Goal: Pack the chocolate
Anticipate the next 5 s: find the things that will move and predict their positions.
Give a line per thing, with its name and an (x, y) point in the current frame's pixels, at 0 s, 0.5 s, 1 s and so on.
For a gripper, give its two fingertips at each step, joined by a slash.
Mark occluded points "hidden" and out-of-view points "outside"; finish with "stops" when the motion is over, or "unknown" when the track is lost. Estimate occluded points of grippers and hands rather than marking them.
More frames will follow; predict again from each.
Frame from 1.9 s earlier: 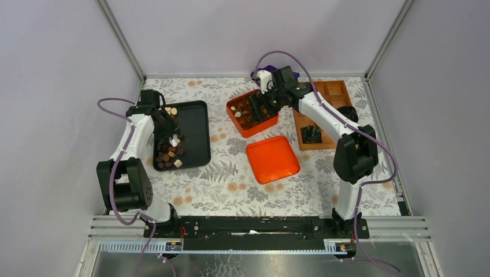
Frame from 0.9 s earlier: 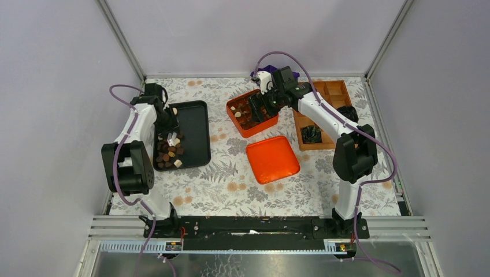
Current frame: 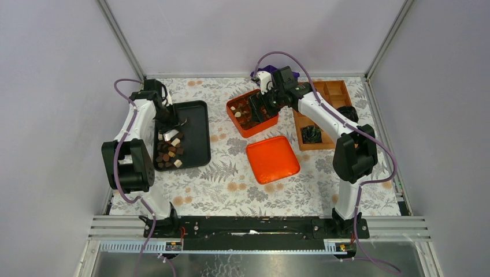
metal tongs with white handle: (175, 129) (175, 128) (177, 128) (177, 126) (182, 125) (190, 124) (197, 121) (201, 121) (207, 124) stops
robot's left gripper: (174, 134)/(182, 132) (174, 133)/(181, 130) (176, 133)/(183, 131) (177, 129)/(183, 127) (182, 130)/(188, 128) (193, 127)/(198, 125) (199, 124)/(203, 122) (203, 124)/(208, 122) (210, 127)/(214, 125) (210, 127)/(215, 126) (212, 125)/(217, 124)
robot's right gripper: (252, 120)/(266, 110) (252, 120)/(266, 110) (252, 121)/(266, 110) (252, 121)/(266, 111) (254, 121)/(266, 112) (269, 112)/(281, 105) (271, 106)/(276, 103) (269, 108)/(271, 106) (267, 104)/(268, 103) (259, 95)/(260, 94) (259, 89)/(259, 88)

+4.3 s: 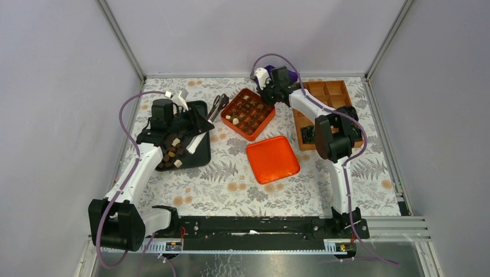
metal tongs with white handle: (207, 123) (209, 121) (215, 124) (220, 126) (225, 128) (228, 127) (229, 124) (215, 126) (197, 130) (182, 140) (176, 141)
robot's left gripper: (209, 127)/(214, 125) (211, 126)/(216, 124) (218, 126)/(222, 126) (224, 131)/(229, 130) (227, 132)/(232, 132) (229, 130)/(234, 130) (228, 126)/(235, 126) (218, 123)/(226, 122) (195, 133)/(203, 131) (178, 141)/(187, 137) (172, 148)/(182, 144)
robot's right gripper: (263, 101)/(263, 100) (259, 90)/(260, 89) (257, 91)/(258, 90) (256, 94)/(257, 93) (255, 94)/(256, 93) (254, 95)/(255, 94) (254, 95)/(255, 94) (255, 97)/(256, 96) (263, 106)/(264, 106) (263, 106)/(274, 101) (264, 119)/(274, 112)

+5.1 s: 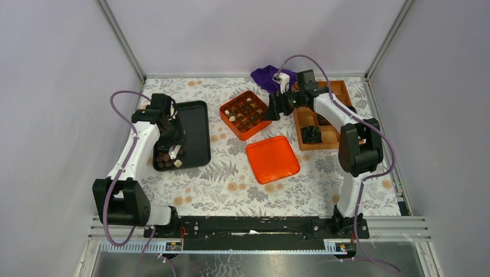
orange chocolate box: (246, 115) (246, 115) (246, 115) (246, 115) (246, 115) (246, 115) (246, 115) (245, 114) (243, 99) (240, 100) (241, 103)
metal tongs with white handle: (175, 141) (173, 139) (174, 140) (177, 137) (181, 132) (184, 128) (194, 126) (203, 126) (211, 124) (220, 126) (221, 128)
robot's left gripper: (172, 148)/(183, 145) (172, 147)/(181, 144) (174, 148)/(181, 146) (176, 145)/(183, 142) (181, 140)/(188, 138) (187, 132)/(193, 130) (197, 131)/(204, 129) (205, 129)/(211, 128) (211, 126)/(217, 127) (221, 129)/(227, 130) (223, 132)/(229, 132)
robot's right gripper: (263, 119)/(273, 113) (263, 119)/(272, 113) (263, 119)/(272, 113) (263, 120)/(272, 113) (264, 117)/(274, 110) (263, 109)/(271, 102) (263, 107)/(264, 106) (259, 99)/(259, 99) (256, 81)/(257, 81) (256, 85)/(256, 85) (256, 87)/(256, 87)

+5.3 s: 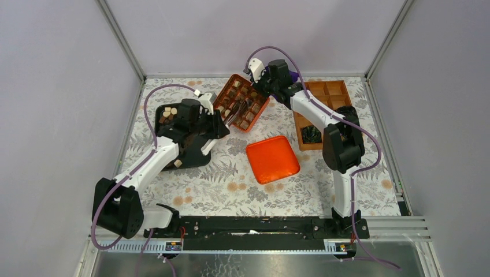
orange chocolate box: (241, 103) (242, 104) (242, 108) (246, 112) stops
metal tongs with white handle: (223, 128) (222, 129) (219, 128) (210, 128) (189, 133) (166, 131) (167, 128) (167, 126) (168, 125) (171, 127) (198, 129)
robot's left gripper: (224, 131)/(230, 131) (222, 132)/(228, 133) (220, 131)/(228, 131) (210, 128)/(218, 128) (185, 136)/(193, 134) (166, 135)/(173, 131) (165, 137)/(173, 133) (165, 135)/(172, 131) (166, 134)/(172, 131) (166, 133)/(171, 130) (190, 133)/(194, 131)
robot's right gripper: (256, 88)/(256, 87) (256, 89)/(256, 89) (257, 92)/(257, 92) (264, 104)/(264, 104) (262, 107)/(270, 103) (266, 104)/(276, 99) (265, 110)/(274, 105) (265, 110)/(274, 105) (265, 110)/(274, 105) (265, 110)/(274, 105) (265, 115)/(274, 110)

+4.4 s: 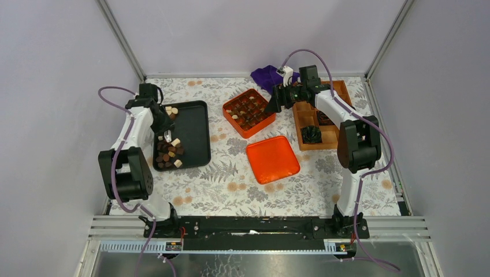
metal tongs with white handle: (167, 126) (194, 129) (220, 132) (230, 126) (229, 126) (228, 127) (227, 127) (226, 125) (203, 130) (193, 136) (192, 141)
robot's left gripper: (166, 133)/(171, 131) (183, 134)/(188, 131) (223, 137)/(228, 137) (231, 128)/(236, 128) (227, 130)/(233, 131) (226, 133)/(232, 134) (225, 131)/(232, 132) (223, 127)/(230, 128) (201, 132)/(208, 131) (191, 140)/(199, 138) (190, 145)/(197, 143)
robot's right gripper: (265, 110)/(274, 105) (265, 113)/(273, 108) (268, 117)/(276, 112) (269, 117)/(277, 112) stops

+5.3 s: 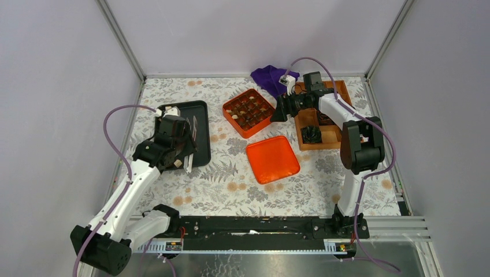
metal tongs with white handle: (191, 144) (186, 150) (183, 153) (179, 155) (181, 159) (183, 161) (182, 162) (183, 160) (203, 145) (231, 126) (254, 120)
robot's left gripper: (189, 148)/(196, 146) (185, 155)/(192, 152) (178, 159)/(185, 155) (179, 162)/(186, 157) (181, 165)/(188, 161) (181, 169)/(189, 165) (180, 169)/(188, 164) (182, 168)/(189, 165) (195, 152)/(200, 149) (231, 129)/(236, 127) (253, 123)/(259, 123)
robot's right gripper: (271, 120)/(278, 114) (271, 120)/(278, 114) (271, 120)/(278, 115) (271, 121)/(278, 115) (270, 121)/(278, 115) (270, 121)/(278, 115) (270, 121)/(277, 115) (270, 121)/(277, 115) (270, 121)/(278, 115) (278, 117)/(286, 112) (280, 116)/(288, 111)

